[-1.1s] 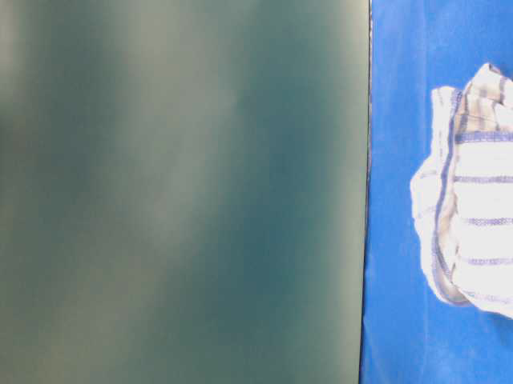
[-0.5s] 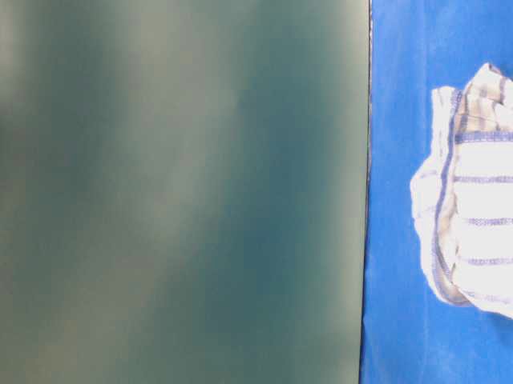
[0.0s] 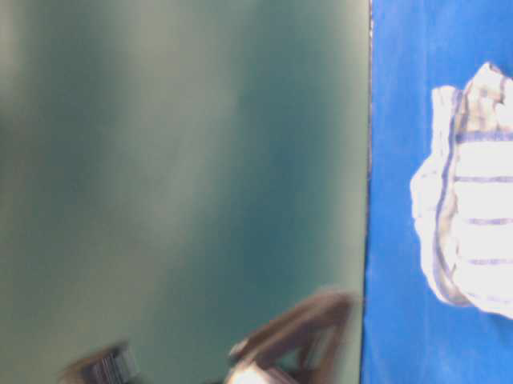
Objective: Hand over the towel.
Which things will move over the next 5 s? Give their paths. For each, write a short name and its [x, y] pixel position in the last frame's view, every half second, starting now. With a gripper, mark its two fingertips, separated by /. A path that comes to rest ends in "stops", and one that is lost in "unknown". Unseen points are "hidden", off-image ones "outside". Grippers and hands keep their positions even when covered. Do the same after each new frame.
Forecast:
white towel with blue stripes: [471, 194] [474, 194] [465, 198] [290, 189] [168, 206] [177, 220] [197, 255] [204, 267] [204, 264] [191, 224] [187, 132]
left gripper: [353, 298]/[335, 293] [511, 272]/[442, 280] [452, 262]/[441, 264] [206, 270]/[196, 273] [82, 299]/[67, 302] [85, 300]/[68, 303] [88, 303]/[71, 303] [86, 299]/[80, 300] [80, 290]/[93, 295] [80, 292]/[86, 303] [89, 319]/[53, 341]
right gripper: outside outside outside outside outside outside [176, 262]/[191, 246] [177, 256]/[191, 242] [177, 246]/[192, 236] [165, 195]/[179, 188] [160, 95]/[174, 88]

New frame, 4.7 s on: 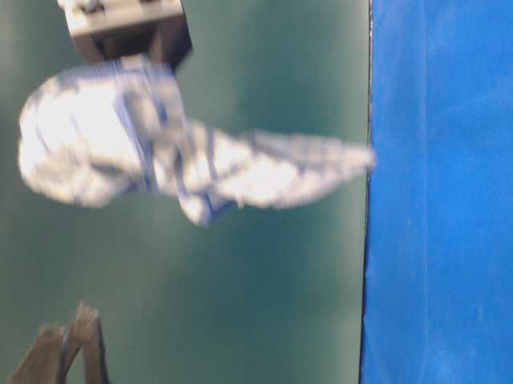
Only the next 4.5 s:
white towel with blue stripes: [164, 146] [209, 118] [304, 125] [450, 166] [464, 176] [466, 183] [467, 188] stops
left gripper: [88, 309]/[53, 328] [89, 329]/[53, 353] [92, 338]/[55, 364] [95, 336]/[58, 362] [96, 336]/[59, 362] [97, 336]/[60, 362] [96, 336]/[60, 362] [90, 348]/[68, 369] [85, 360]/[79, 378] outside
right gripper: [138, 108]/[152, 101] [179, 83]/[193, 76] [296, 96]/[301, 93] [489, 147]/[479, 150] [383, 124]/[378, 123] [246, 93]/[250, 87] [143, 52]/[140, 40] [125, 14]/[104, 2] [123, 8]/[104, 0] outside

